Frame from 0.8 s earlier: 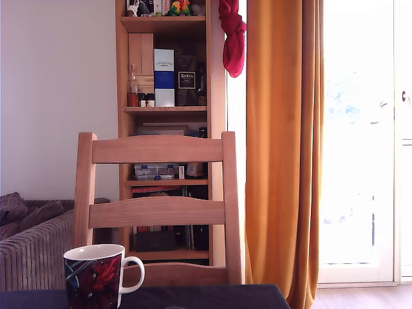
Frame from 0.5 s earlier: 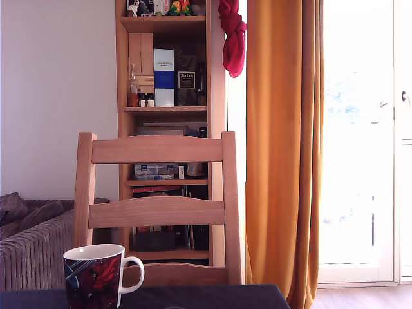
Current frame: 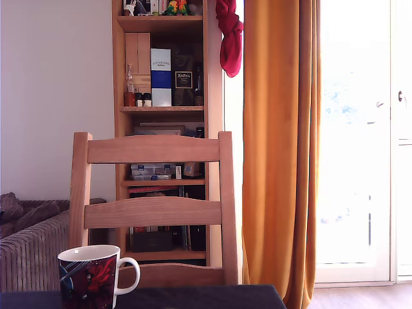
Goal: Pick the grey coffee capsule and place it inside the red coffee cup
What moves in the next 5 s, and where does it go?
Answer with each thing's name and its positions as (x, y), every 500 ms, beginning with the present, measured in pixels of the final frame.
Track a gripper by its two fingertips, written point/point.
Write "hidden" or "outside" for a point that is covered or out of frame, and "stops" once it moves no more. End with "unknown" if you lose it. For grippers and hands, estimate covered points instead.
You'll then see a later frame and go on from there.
grey coffee capsule: hidden hidden hidden hidden hidden hidden hidden hidden (164, 293) (140, 232) (92, 229)
gripper: outside (14, 130)/(15, 129) (76, 182)/(81, 175) (137, 234)/(161, 228) (151, 265)/(190, 257) outside outside outside outside (138, 229)/(156, 224) (87, 232)/(105, 229)

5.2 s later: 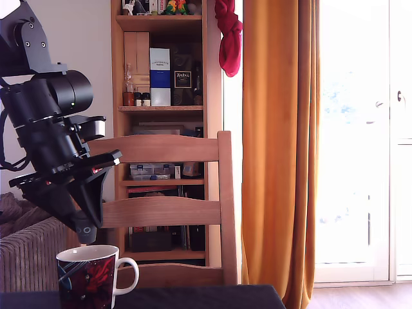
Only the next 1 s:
gripper: (84, 233)/(102, 230) (73, 236)/(97, 233) (79, 205)/(82, 205)

